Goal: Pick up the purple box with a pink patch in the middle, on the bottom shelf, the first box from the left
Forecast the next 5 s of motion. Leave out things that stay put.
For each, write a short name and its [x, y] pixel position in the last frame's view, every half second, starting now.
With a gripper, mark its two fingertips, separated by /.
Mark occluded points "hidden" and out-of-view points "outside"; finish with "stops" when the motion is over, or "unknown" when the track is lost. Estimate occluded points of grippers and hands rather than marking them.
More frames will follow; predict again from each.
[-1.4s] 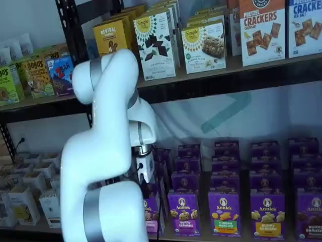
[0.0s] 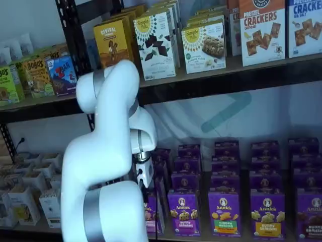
gripper: [146, 200]/[151, 186] [148, 202]/[154, 188] [149, 204]/[154, 190] [149, 207]/[154, 193] [148, 207]/[153, 195] [148, 207]/[152, 197] [148, 208]/[152, 197] [149, 207]/[152, 199] stops

